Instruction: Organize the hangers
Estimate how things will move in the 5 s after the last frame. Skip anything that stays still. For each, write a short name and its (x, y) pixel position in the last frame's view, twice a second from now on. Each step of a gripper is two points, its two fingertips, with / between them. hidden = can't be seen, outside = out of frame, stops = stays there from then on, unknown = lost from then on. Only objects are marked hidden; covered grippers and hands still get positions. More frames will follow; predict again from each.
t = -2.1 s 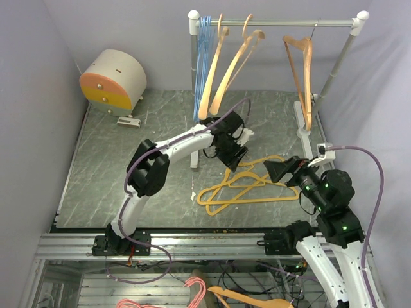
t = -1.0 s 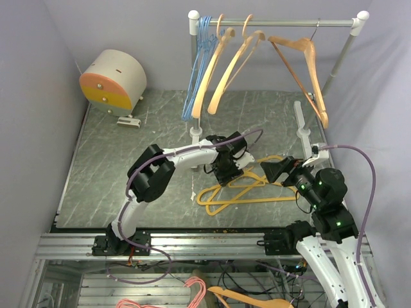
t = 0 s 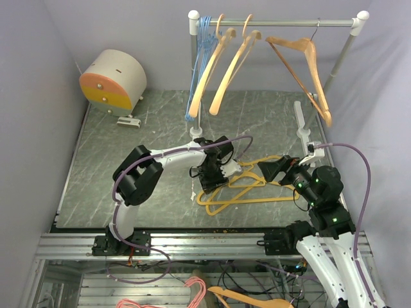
yellow hanger: (247, 190) (247, 190) (247, 191) (243, 190) (238, 187) (223, 202) (221, 203) stops
pale beige hanger: (232, 67) (234, 69) (236, 70) (238, 71) (239, 72) (241, 72) (243, 72) (244, 72) stops
left gripper: (207, 193)/(213, 186) (209, 192)/(213, 187) (210, 191)/(213, 188) (206, 188)/(208, 185) (198, 181)/(200, 178) (189, 170)/(193, 164) (184, 184)/(187, 172) (184, 192)/(187, 178) (189, 194)/(192, 182) (189, 196)/(192, 184) (186, 195)/(188, 187)
right gripper: (258, 164)/(268, 182) (259, 164)/(268, 183) (259, 164)/(269, 183) (268, 157)/(277, 179) (286, 144)/(291, 171) (299, 135)/(301, 163) (269, 158)/(277, 179) (250, 172)/(262, 188) (245, 178)/(258, 190) (241, 180)/(255, 191) (241, 180)/(255, 191)

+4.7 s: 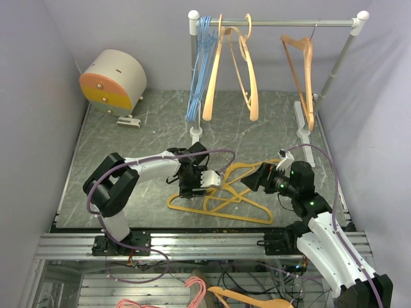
yellow hanger: (220, 203) (219, 203) (209, 204) (208, 200) (209, 197) (199, 191) (182, 178) (179, 169) (179, 170) (178, 174) (181, 189)
yellow hanger: (241, 182) (240, 182) (232, 186) stops
left gripper: (187, 198)/(189, 185) (186, 193)/(187, 189) (176, 192)/(177, 188) (173, 186)/(174, 182) (178, 181)/(178, 172) (189, 174)/(186, 148) (173, 152)/(167, 133) (168, 139)/(160, 129) (170, 147)/(163, 139) (166, 155)/(162, 147) (171, 158)/(174, 133)
right gripper: (241, 180)/(255, 191) (241, 180)/(255, 191) (236, 187)/(251, 195) (227, 196)/(236, 201) (219, 204)/(224, 206) (206, 197)/(212, 200) (188, 184)/(193, 187) (178, 175)/(182, 178) (176, 174)/(179, 178) (183, 180)/(187, 184) (191, 195)/(195, 198)

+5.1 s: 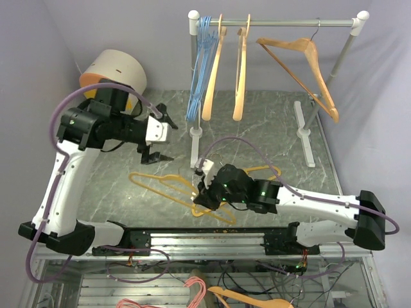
yellow hanger: (182, 193) (226, 180) (244, 172) (208, 194) (196, 194) (195, 202) (198, 206) (214, 201) (247, 174) (257, 111) (249, 84)
left gripper: (173, 159)/(178, 128) (161, 125)/(168, 100) (154, 127)/(171, 111) (192, 160)/(199, 130) (201, 172)/(209, 143) (193, 173)/(202, 148) (190, 168)/(199, 144) (186, 158)/(196, 126) (151, 125)/(169, 99) (127, 129)/(132, 103) (124, 129)/(126, 105)
right gripper: (194, 200)/(198, 203) (230, 187)/(234, 189) (247, 182)/(251, 185) (217, 202)/(222, 205) (207, 203)/(212, 205) (208, 210)/(212, 213) (211, 213)/(215, 216) (221, 208)/(226, 210) (243, 177)/(248, 178) (253, 111)/(258, 112) (244, 80)/(249, 82)

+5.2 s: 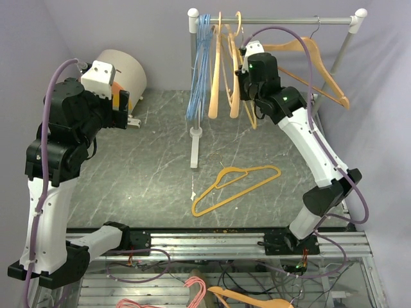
yellow hanger: (245, 80) (255, 82) (255, 65) (245, 68) (242, 72) (244, 71) (246, 71) stops
bundle of blue hangers: (200, 67) (207, 69) (210, 70) (208, 68) (205, 67) (202, 66) stops
pale beige hanger: (215, 71) (227, 71) (232, 71) (227, 69) (219, 69) (213, 69) (207, 69) stops
pale beige hanger: (232, 71) (238, 71) (242, 71) (234, 69) (227, 69) (221, 69) (215, 69) stops
left gripper: (125, 128)/(128, 105) (126, 130)/(130, 106) (129, 131)/(132, 109) (132, 133)/(135, 111) (145, 148)/(149, 127) (163, 170)/(169, 150) (182, 192)/(189, 174) (190, 202)/(198, 185) stops
right gripper: (239, 76)/(243, 77) (248, 74)/(253, 75) (252, 61)/(257, 63) (242, 61)/(246, 62) (238, 78)/(244, 83) (241, 102)/(250, 113) (245, 126)/(256, 144) (245, 139)/(257, 159) (244, 142)/(255, 161) (242, 145)/(254, 163) (240, 148)/(252, 165)

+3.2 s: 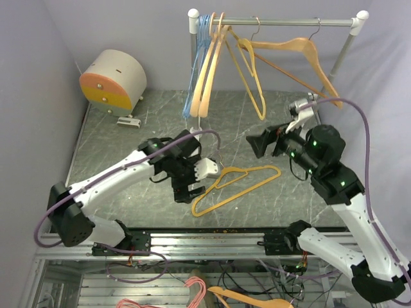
right gripper: (246, 137)/(258, 158) (244, 140)/(256, 160) (243, 143)/(255, 162) (241, 146)/(253, 164) (240, 149)/(251, 166) (238, 152)/(249, 168) (237, 155)/(247, 169) (235, 158)/(246, 171) (234, 161)/(244, 173) (232, 164)/(242, 175) (231, 167)/(240, 177)

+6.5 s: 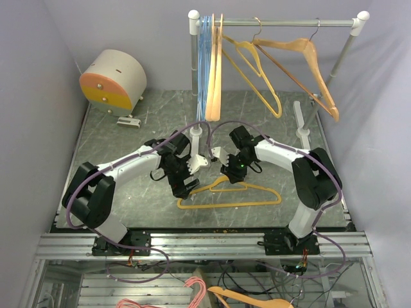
yellow hanger: (229, 194) (229, 192) (228, 191) (228, 190) (228, 188) (228, 187) (228, 186) (228, 184) stops
left gripper: (184, 198)/(194, 186) (183, 198)/(193, 185) (182, 197)/(192, 184) (181, 196)/(190, 183) (180, 196)/(189, 182) (179, 195)/(188, 181) (178, 194)/(187, 180) (176, 194)/(186, 179) (175, 193)/(184, 178) (179, 191)/(189, 177) (178, 188)/(186, 177)
right gripper: (226, 176)/(235, 183) (225, 177)/(236, 184) (224, 177)/(236, 184) (223, 178)/(237, 185) (222, 179)/(238, 186) (220, 179)/(239, 186) (219, 180)/(239, 187) (218, 181)/(240, 188) (217, 182)/(241, 189) (222, 163)/(235, 177) (223, 153)/(232, 170)

